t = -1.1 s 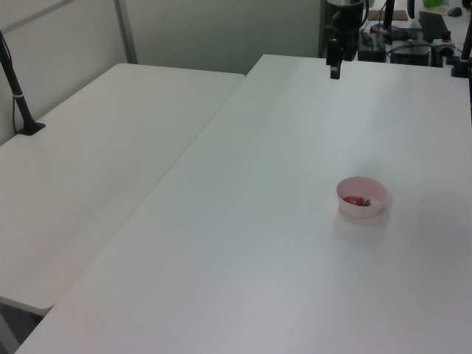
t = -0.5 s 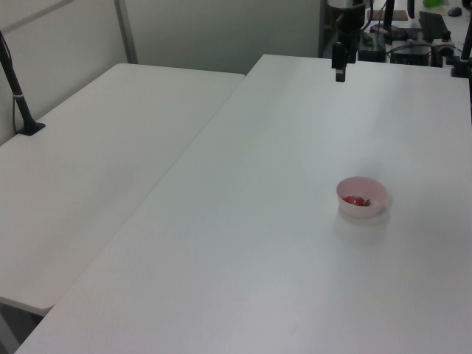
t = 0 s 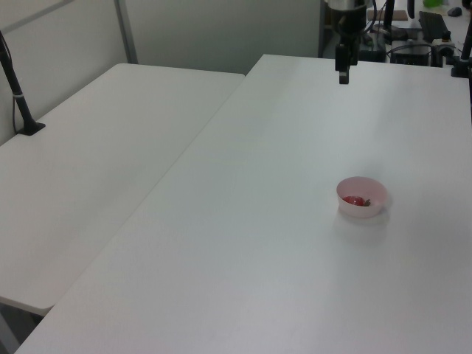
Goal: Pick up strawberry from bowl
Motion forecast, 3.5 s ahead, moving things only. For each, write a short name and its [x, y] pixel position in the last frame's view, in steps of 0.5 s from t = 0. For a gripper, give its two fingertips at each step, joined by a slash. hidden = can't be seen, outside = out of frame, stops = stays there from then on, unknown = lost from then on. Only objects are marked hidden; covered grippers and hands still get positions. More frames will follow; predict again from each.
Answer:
red strawberry: [356, 202] [356, 202] [355, 203] [353, 206] [355, 201] [345, 147] [335, 134] [334, 145]
gripper: [353, 67]/[345, 85] [364, 120]/[365, 141] [360, 172]/[362, 193] [355, 196]/[355, 218] [355, 202]/[355, 213] [347, 153]/[346, 162] [335, 133]/[333, 140] [330, 135]/[326, 148]

